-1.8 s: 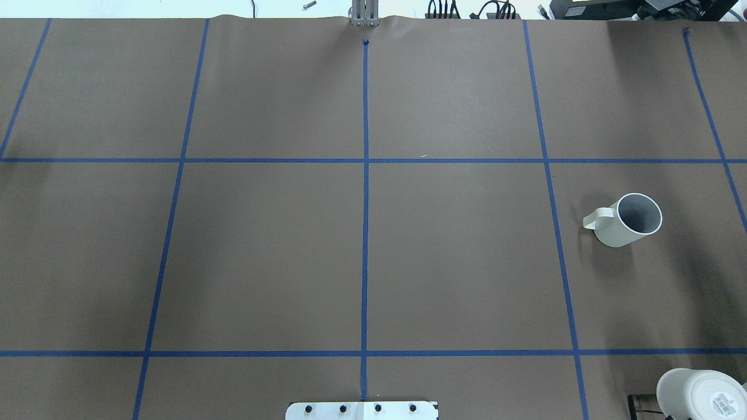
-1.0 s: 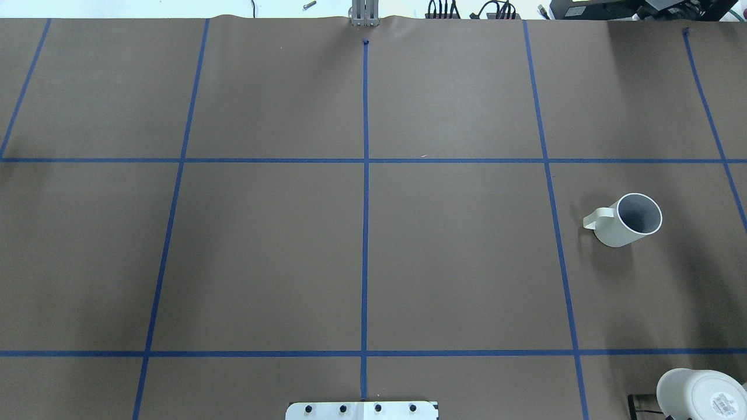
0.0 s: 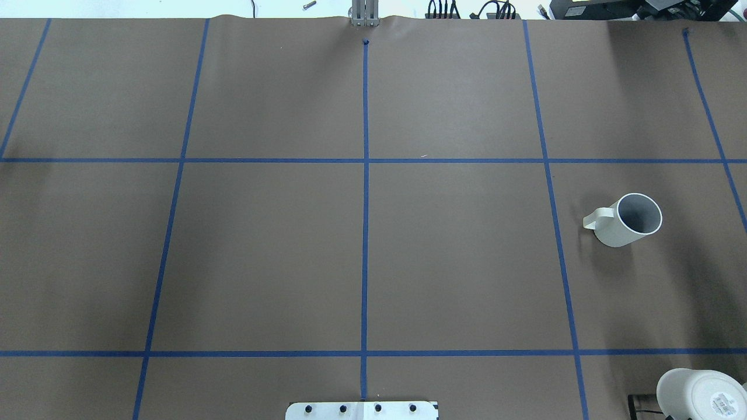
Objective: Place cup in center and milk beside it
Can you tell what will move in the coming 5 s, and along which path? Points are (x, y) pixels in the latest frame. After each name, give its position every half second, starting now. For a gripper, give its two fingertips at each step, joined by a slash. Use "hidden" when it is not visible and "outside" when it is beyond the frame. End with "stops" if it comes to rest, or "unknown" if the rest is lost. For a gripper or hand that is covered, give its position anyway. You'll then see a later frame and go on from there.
white mug: (626, 219) (626, 219) (626, 219) (626, 219) (626, 219) (626, 219) (626, 219) (626, 219) (626, 219) (599, 206) (536, 182)
robot's right gripper: outside outside outside outside (736, 157)/outside (699, 180)/(742, 170) (657, 197)/(699, 187) (643, 208)/(683, 198) (638, 216)/(673, 206) (638, 208)/(644, 207) (562, 171)/(563, 170)

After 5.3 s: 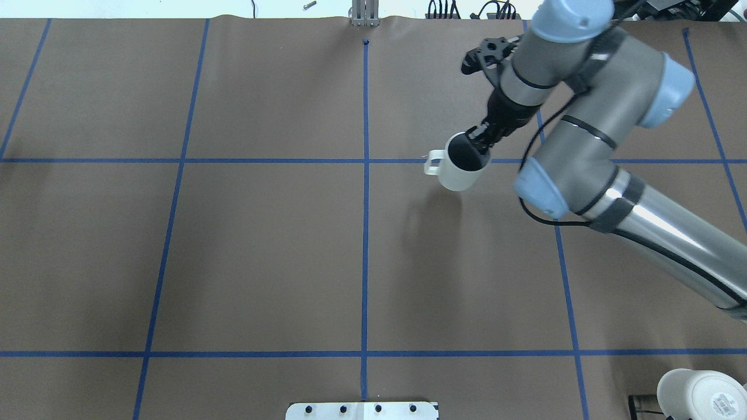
white mug: (460, 161) (378, 156) (363, 159) stops
robot's right gripper: (485, 151)/(487, 150) (394, 143)/(396, 142) (371, 148)/(384, 140) (381, 122)/(418, 105) (454, 126)/(491, 111) (515, 124)/(553, 111) (537, 125)/(576, 111) (543, 129)/(582, 115) (550, 134)/(588, 119) (553, 135)/(592, 121) (572, 133)/(612, 118)

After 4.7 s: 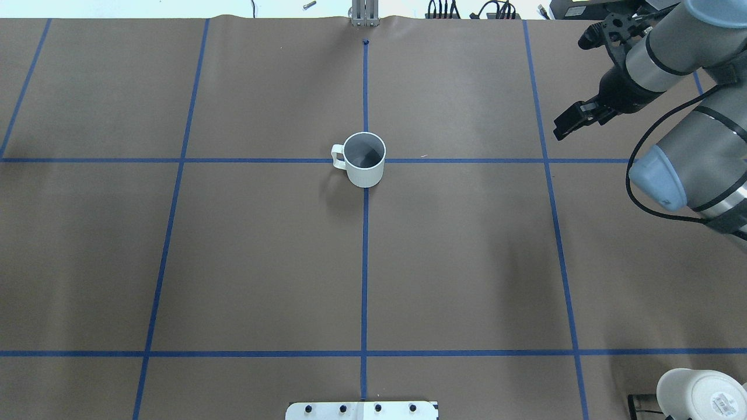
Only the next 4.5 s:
blue and white milk carton: hidden (7, 138) (88, 100) (234, 104) (301, 105) (307, 107) stops
robot's left gripper: outside outside (74, 90)/(101, 84) (239, 89)/(267, 88) (295, 98)/(321, 97) (283, 90)/(328, 88) (158, 111)/(206, 108) outside/(16, 159) outside outside
robot's right gripper: (558, 135)/(597, 121) (595, 133)/(639, 117) (676, 150)/(722, 132) (694, 155)/(742, 137) (697, 157)/(745, 139) (697, 156)/(745, 138) (701, 155)/outside (717, 154)/outside (742, 165)/outside (746, 177)/outside

